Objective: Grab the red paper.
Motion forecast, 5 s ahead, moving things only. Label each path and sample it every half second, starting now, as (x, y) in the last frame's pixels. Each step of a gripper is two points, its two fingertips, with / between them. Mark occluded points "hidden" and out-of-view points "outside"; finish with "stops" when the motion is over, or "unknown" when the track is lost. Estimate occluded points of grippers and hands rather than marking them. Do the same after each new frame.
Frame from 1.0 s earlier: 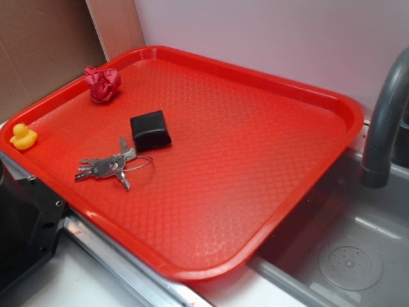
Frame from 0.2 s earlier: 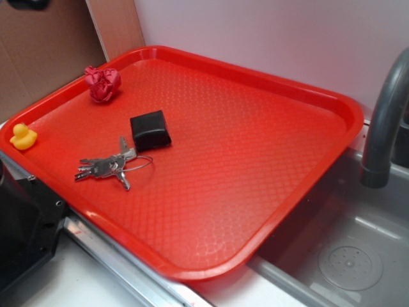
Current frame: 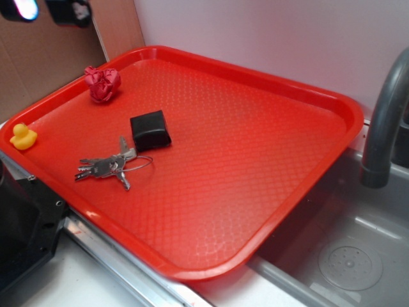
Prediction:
crumpled red paper: (102, 84) (102, 84) (102, 84) (102, 84) (102, 84) (103, 85) (104, 84) (113, 78) (121, 74) (123, 73) (120, 77)
robot's right gripper: (35, 24)/(76, 29) (77, 40)/(124, 45) (72, 50)/(120, 50) (63, 86)/(110, 78) (90, 81)/(134, 76) (98, 84)/(140, 81) (102, 86)/(143, 85) (108, 85)/(149, 86) (109, 86)/(144, 86) (114, 87)/(139, 87) (114, 87)/(138, 87)

